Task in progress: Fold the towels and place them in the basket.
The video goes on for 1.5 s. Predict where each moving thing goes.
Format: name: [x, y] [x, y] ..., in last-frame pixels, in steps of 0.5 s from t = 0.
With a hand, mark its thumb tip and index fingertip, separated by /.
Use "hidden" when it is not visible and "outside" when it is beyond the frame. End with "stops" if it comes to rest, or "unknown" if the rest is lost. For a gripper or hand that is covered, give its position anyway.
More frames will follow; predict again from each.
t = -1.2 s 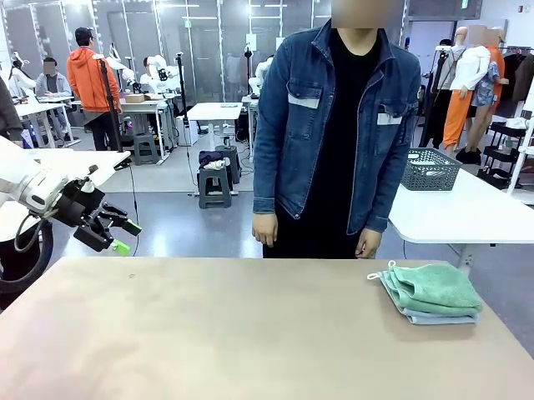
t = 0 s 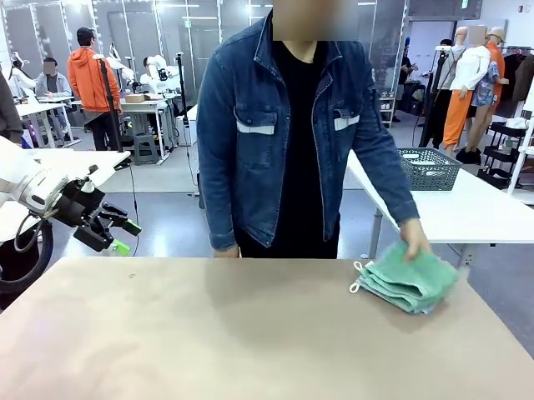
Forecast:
green folded towel: [410, 277] [399, 207] [423, 146] [427, 158]
light blue folded towel: [406, 286] [399, 212] [421, 153] [426, 166]
hand on the left: [237, 265]/[231, 274] [279, 270]/[274, 280] [322, 248]/[312, 254] [344, 228]/[334, 234]
hand on the right: [407, 258]/[420, 264] [393, 193]/[390, 196] [411, 137]/[407, 145] [416, 152]/[416, 159]

